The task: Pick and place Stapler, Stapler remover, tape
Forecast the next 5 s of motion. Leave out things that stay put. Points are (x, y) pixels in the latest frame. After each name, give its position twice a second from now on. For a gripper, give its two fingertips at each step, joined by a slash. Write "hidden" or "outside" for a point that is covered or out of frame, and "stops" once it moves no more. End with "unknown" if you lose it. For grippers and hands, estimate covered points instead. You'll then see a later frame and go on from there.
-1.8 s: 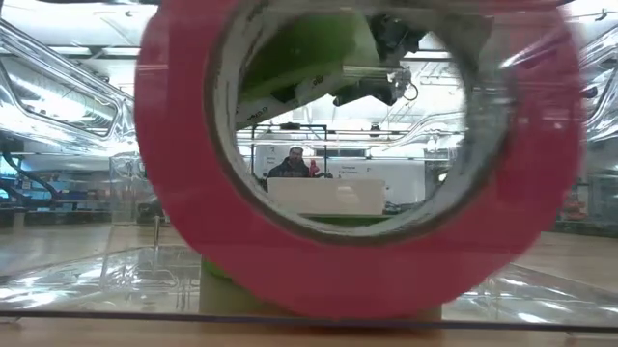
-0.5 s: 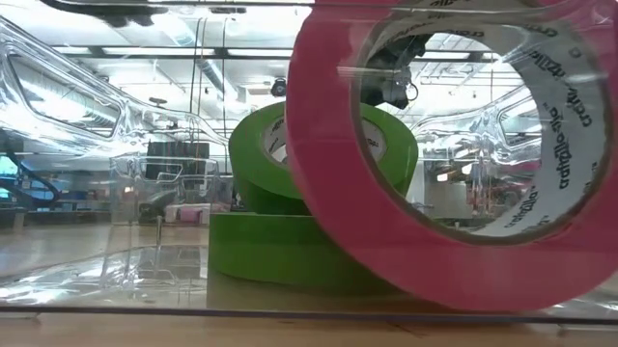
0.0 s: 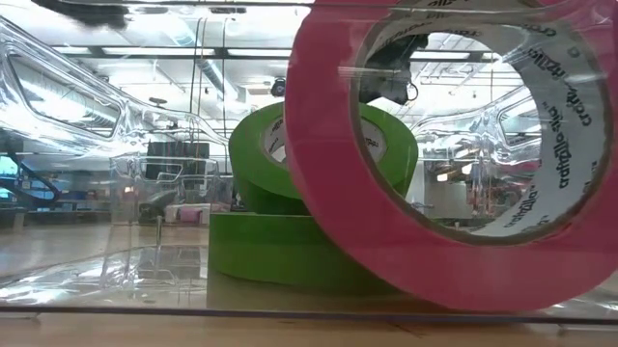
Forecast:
pink tape roll: (466, 123) (465, 123) (466, 123) (485, 125) stops
green staple remover: hidden hidden hidden hidden (0, 254) (11, 160) (120, 89) (232, 77) (276, 92) hidden hidden
robot's left gripper: (115, 28)/(90, 28) (43, 154)/(6, 173) outside outside outside outside (123, 55)/(123, 55) (221, 67)/(221, 67) (278, 84)/(278, 84) (300, 112)/(300, 112) (308, 118)/(309, 117)
robot's right gripper: (342, 97)/(347, 106) (340, 89)/(344, 98) (338, 88)/(342, 97) (338, 88)/(342, 97) (338, 88)/(343, 97) (337, 87)/(341, 96) (337, 87)/(341, 96) (326, 78)/(330, 87) (327, 78)/(330, 87) (326, 84)/(329, 91) (325, 84)/(328, 90)

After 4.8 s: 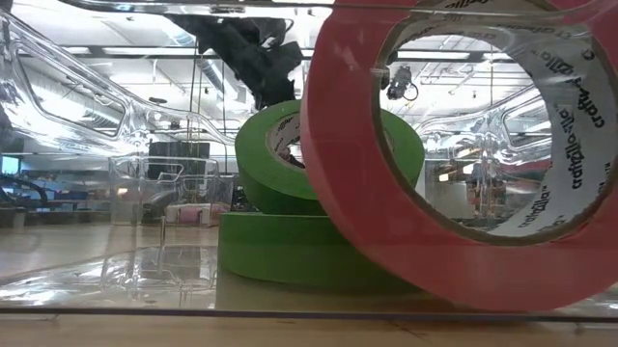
robot's left gripper: (305, 121)/(306, 120) (308, 118)/(310, 117) (307, 115)/(309, 114) (277, 48)/(278, 45) outside outside (118, 27)/(108, 21) (142, 65)/(134, 61) (151, 72)/(145, 69) (145, 68)/(138, 65) (145, 74)/(139, 69)
robot's right gripper: (325, 84)/(328, 90) (324, 83)/(328, 90) (307, 64)/(312, 72) outside outside (482, 102)/(477, 111) (499, 14)/(490, 27) (504, 34)/(493, 45) (495, 91)/(486, 97) (513, 73)/(500, 82) (513, 73)/(500, 82)

